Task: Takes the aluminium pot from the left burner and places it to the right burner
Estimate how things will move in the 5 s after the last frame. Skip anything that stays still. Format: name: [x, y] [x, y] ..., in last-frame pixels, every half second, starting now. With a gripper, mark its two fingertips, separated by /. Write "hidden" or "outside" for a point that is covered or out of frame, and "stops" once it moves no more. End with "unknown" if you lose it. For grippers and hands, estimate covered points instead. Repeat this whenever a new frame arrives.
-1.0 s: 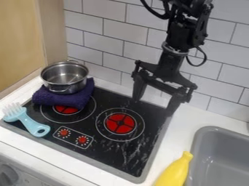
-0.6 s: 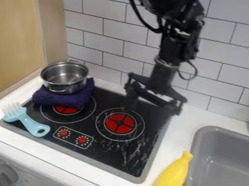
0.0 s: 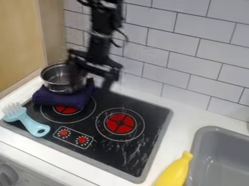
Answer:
aluminium pot: [65, 77] [65, 77] [64, 77] [62, 77] [59, 77] [58, 77] [68, 67] [109, 75] [138, 98] [136, 107] [135, 111]
black robot gripper: [73, 85]/[104, 94] [58, 72]/[86, 80] [66, 75]/[88, 82] [73, 81]/[85, 85] [76, 82]/[82, 84] [74, 78]/[79, 80] [85, 69]/[90, 71] [128, 78]/[132, 81] [156, 102]/[161, 105] [153, 114]/[160, 118] [150, 117]/[158, 123]

